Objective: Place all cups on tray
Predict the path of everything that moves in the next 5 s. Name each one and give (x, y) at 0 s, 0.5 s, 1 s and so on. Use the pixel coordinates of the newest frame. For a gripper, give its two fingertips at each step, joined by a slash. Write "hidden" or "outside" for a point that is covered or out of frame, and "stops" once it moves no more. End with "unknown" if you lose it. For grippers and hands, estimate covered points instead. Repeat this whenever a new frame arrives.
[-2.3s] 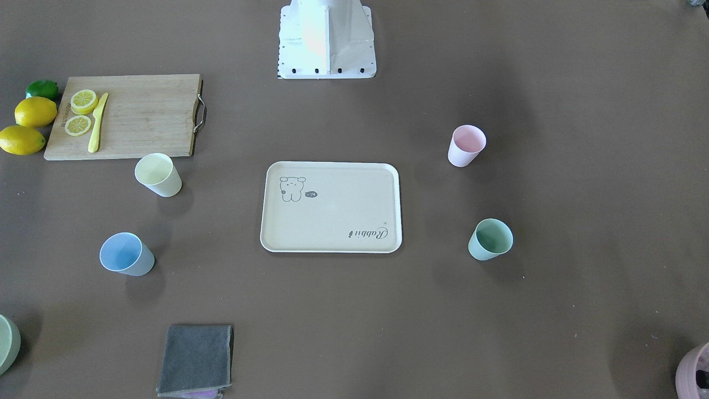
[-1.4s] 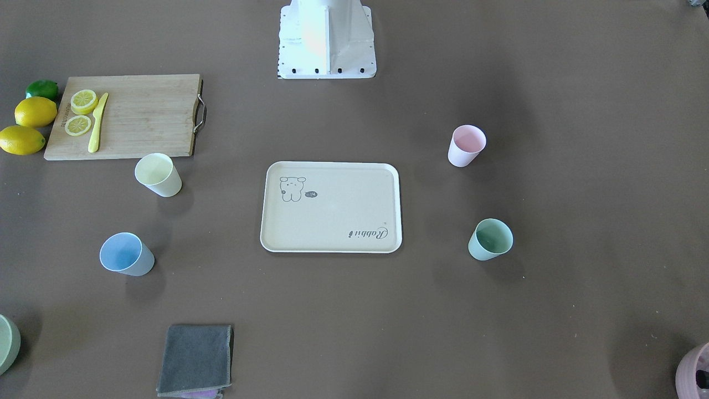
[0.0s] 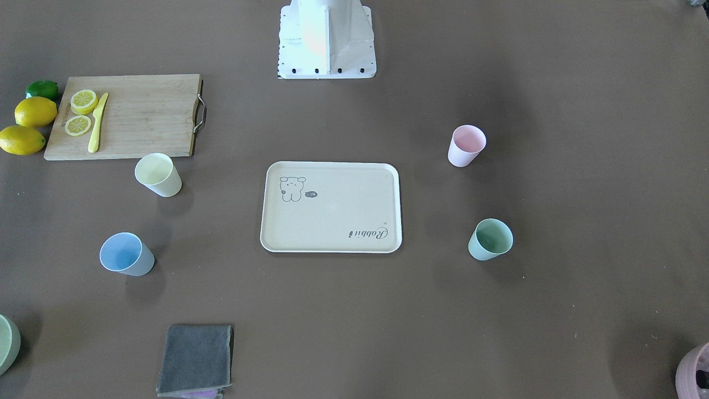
cream cup: (158, 175) (158, 175) (158, 175) (159, 175) (162, 175) (166, 175) (180, 174) (219, 171) (258, 168) (271, 176) (284, 183)
pink cup: (466, 145) (466, 145) (466, 145) (466, 145) (466, 145) (466, 145) (466, 145) (466, 145) (466, 145) (454, 146) (442, 146)
robot's left gripper: outside outside outside outside (708, 146)/(670, 145) (631, 153)/(596, 153) (558, 157)/(524, 157) (513, 147)/(479, 144) (498, 145)/(469, 143) (481, 146)/(477, 145) (457, 146)/(457, 146)
robot's right gripper: outside outside (87, 160)/(48, 166) (134, 168)/(98, 173) (148, 170)/(114, 175) (150, 173)/(127, 176) (163, 176)/(162, 176) (203, 173)/(201, 173) (242, 169)/(241, 169) (266, 177)/(264, 177) (280, 179)/(262, 180)

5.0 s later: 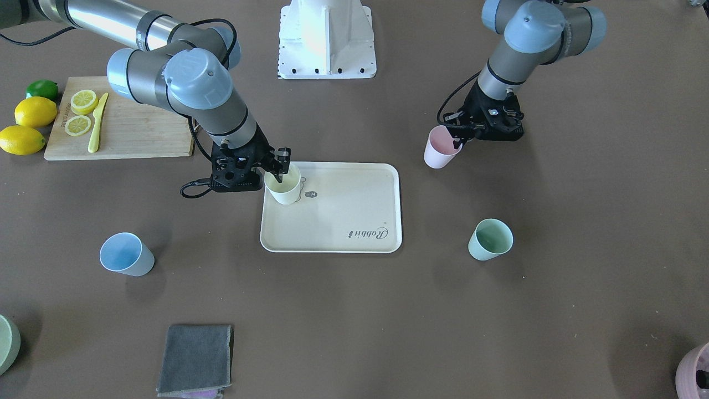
pink cup: (442, 146) (411, 154) (381, 161) (372, 165) stops
blue cup: (126, 254) (126, 254) (126, 254) (126, 254) (126, 254) (130, 254) (133, 254) (207, 237) (255, 221) (294, 208) (294, 209)
robot's left gripper: (457, 146)/(457, 146) (424, 147)/(423, 147) (394, 157)/(393, 157) (388, 162)/(380, 162) (405, 160)/(371, 162) (450, 166)/(408, 168) (499, 178)/(454, 178) (533, 197)/(487, 195) (553, 223)/(507, 219) (552, 235)/(508, 232) (542, 246)/(500, 244)
robot's right gripper: (280, 179)/(262, 180) (257, 171)/(217, 174) (189, 192)/(146, 195) (132, 226)/(85, 229) (112, 252)/(65, 253) (131, 253)/(88, 254) (136, 257)/(119, 257) (191, 241)/(190, 241) (266, 216)/(265, 216) (283, 211)/(281, 211) (287, 213)/(271, 212)

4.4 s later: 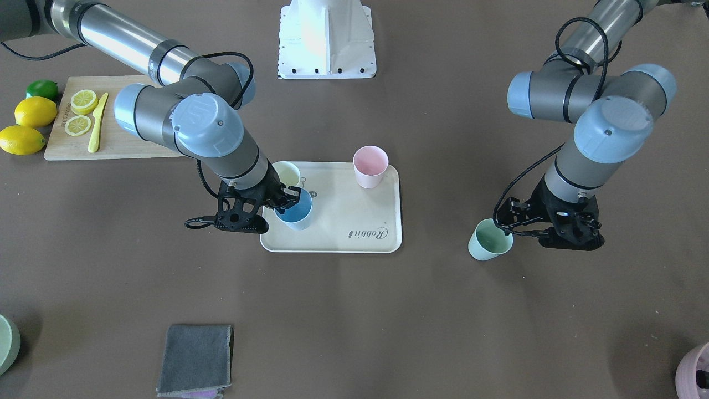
green cup: (491, 239) (483, 236) (476, 232) (462, 227) (407, 220) (375, 217) (373, 219) stops
robot's left gripper: (552, 234)/(508, 231) (543, 245)/(501, 242) (523, 244)/(492, 242) (479, 227)/(478, 227) (417, 210)/(416, 210) (390, 219)/(388, 219) (394, 219)/(375, 219) (469, 217)/(425, 215) (633, 212)/(583, 204) outside/(676, 173) outside/(685, 156)
robot's right gripper: (282, 210)/(281, 210) (286, 213)/(274, 213) (267, 207)/(225, 205) (195, 199)/(150, 200) (157, 197)/(112, 198) (148, 197)/(104, 198) (150, 196)/(106, 198) (115, 204)/(67, 208) (23, 201)/outside outside outside

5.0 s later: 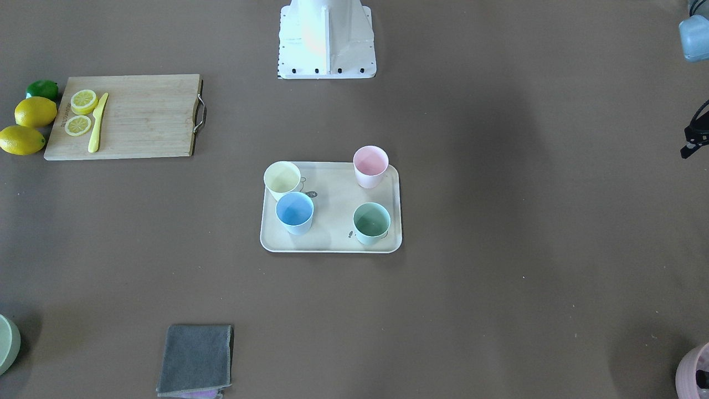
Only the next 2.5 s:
robot's left gripper: outside/(685, 156) outside/(672, 146) outside/(676, 143) outside/(684, 142) stops

